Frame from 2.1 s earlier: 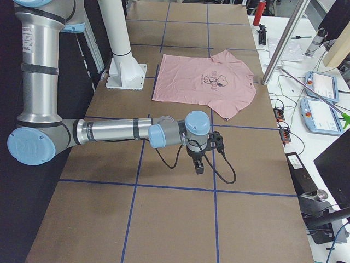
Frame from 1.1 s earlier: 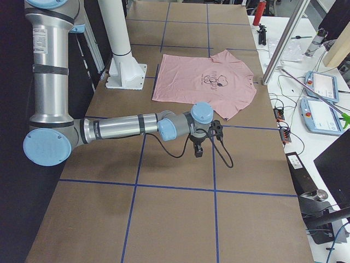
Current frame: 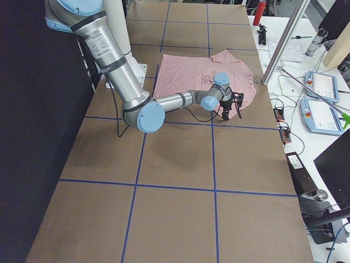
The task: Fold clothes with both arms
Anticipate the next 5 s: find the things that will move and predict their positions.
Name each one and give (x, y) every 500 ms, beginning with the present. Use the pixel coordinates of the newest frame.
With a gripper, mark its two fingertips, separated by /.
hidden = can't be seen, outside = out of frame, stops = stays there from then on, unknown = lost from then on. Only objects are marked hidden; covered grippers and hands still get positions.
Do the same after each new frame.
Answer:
robot's left gripper: outside/(194, 3) outside/(194, 3) outside/(195, 2) outside/(195, 2) outside/(195, 2) (205, 1)/(202, 4) (218, 26)/(216, 29) (226, 45)/(226, 49) (228, 49)/(228, 53) (226, 52)/(226, 55) (228, 53)/(228, 53)
robot's right gripper: (230, 111)/(227, 120) (230, 114)/(228, 122) (229, 115)/(229, 116) (231, 101)/(231, 102) (231, 94)/(231, 95) (228, 83)/(227, 90) (218, 77)/(216, 89) (211, 80)/(208, 93) (209, 83)/(207, 96) stops

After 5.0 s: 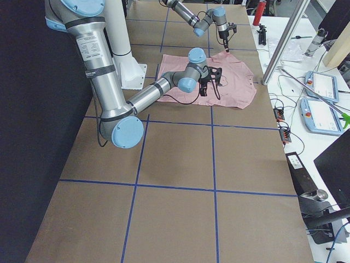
robot's left gripper: (228, 53)/(228, 53) (229, 57)/(229, 57) (231, 62)/(231, 63) (230, 61)/(231, 62) (219, 54)/(219, 56) (206, 49)/(207, 51) (202, 51)/(204, 52) (202, 51)/(203, 53) (201, 51)/(203, 52) (201, 51)/(202, 53) (186, 55)/(188, 57)
robot's right gripper: (209, 82)/(206, 95) (209, 83)/(206, 95) (208, 84)/(205, 97) (207, 83)/(204, 95) (193, 79)/(188, 91) (171, 83)/(164, 94) (160, 88)/(152, 97) (157, 93)/(149, 101) (156, 95)/(152, 99) (154, 97)/(154, 97) (154, 94)/(154, 94)

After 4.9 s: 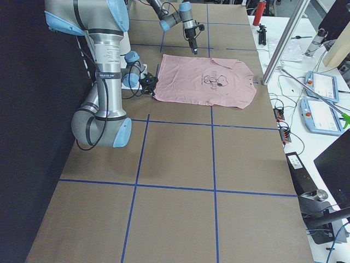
pink t-shirt: (206, 81) (206, 81) (206, 81) (206, 81) (206, 81) (206, 81) (206, 81) (200, 79) (191, 78) (199, 79) (206, 79)
robot's left gripper: (193, 54)/(195, 56) (171, 54)/(173, 57) (163, 52)/(166, 56) (162, 54)/(164, 58) (162, 55)/(164, 58) (163, 56)/(164, 58) (163, 56)/(164, 56) (158, 49)/(159, 49) (152, 44)/(152, 44) (169, 47)/(169, 47) (189, 42)/(189, 42)
robot's right gripper: (154, 95)/(154, 95) (154, 94)/(154, 94) (154, 93)/(154, 93) (153, 93)/(153, 93) (153, 93)/(153, 93) (153, 93)/(153, 93) (153, 93)/(153, 93) (148, 91)/(148, 91) (147, 87)/(147, 87) (173, 84)/(173, 84) (197, 83)/(197, 83)

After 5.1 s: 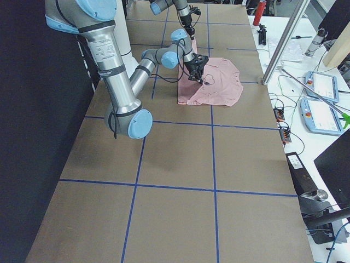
pink t-shirt: (208, 79) (212, 81) (214, 81) stops
robot's left gripper: (194, 41)/(194, 41) (208, 39)/(208, 39) (216, 41)/(216, 41) (220, 46)/(220, 46) (223, 52)/(223, 52) (224, 54)/(224, 54) (224, 55)/(224, 55) (223, 55)/(224, 56) (223, 55)/(224, 56) (221, 53)/(222, 53) (220, 53)/(221, 53)
robot's right gripper: (203, 84)/(203, 84) (221, 85)/(221, 85) (232, 87)/(232, 87) (234, 94)/(233, 94) (233, 97)/(233, 97) (234, 97)/(234, 97) (237, 95)/(237, 95) (236, 95)/(236, 95) (236, 92)/(233, 95) (208, 90)/(205, 95) (197, 93)/(192, 101)

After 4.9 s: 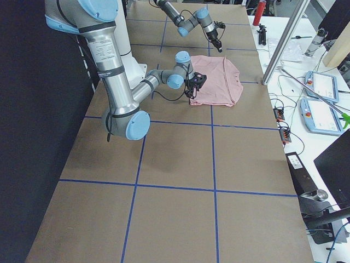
pink t-shirt: (215, 81) (215, 81) (214, 81) (212, 82) (209, 83) (194, 88) (178, 92) (169, 94) stops
robot's left gripper: (220, 53)/(221, 53) (220, 53)/(221, 54) (220, 53)/(221, 54) (220, 53)/(221, 54) (220, 53)/(221, 53) (220, 52)/(221, 52) (213, 53)/(214, 53) (202, 57)/(204, 57) (180, 63)/(183, 65) (172, 65)/(174, 68) (171, 66)/(174, 69)
robot's right gripper: (198, 92)/(193, 99) (195, 96)/(190, 103) (193, 99)/(189, 105) (191, 103)/(191, 103) (181, 100)/(181, 100) (148, 96)/(148, 96) (128, 89)/(126, 91) (140, 79)/(133, 88) (175, 75)/(168, 86) (186, 71)/(179, 83) (186, 76)/(180, 87)

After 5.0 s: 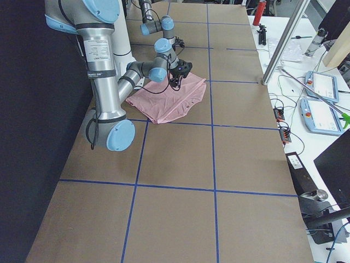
pink t-shirt: (169, 94) (169, 94) (169, 93) (171, 92) (182, 87) (194, 81) (206, 76) stops
robot's left gripper: (171, 66)/(174, 69) (173, 66)/(175, 69) (174, 67)/(175, 68) (181, 64)/(181, 64) (202, 60)/(202, 60) (232, 55)/(232, 55) (222, 51)/(224, 52) (217, 49)/(220, 50) (216, 50)/(218, 51) (215, 50)/(217, 51) (213, 50)/(215, 51)
robot's right gripper: (186, 76)/(180, 87) (187, 76)/(180, 88) (187, 77)/(180, 88) (187, 77)/(181, 88) (188, 77)/(181, 88) (187, 77)/(180, 88) (180, 74)/(174, 85) (181, 79)/(174, 88) (181, 82)/(175, 90) (180, 85)/(177, 88) (178, 84)/(178, 85)

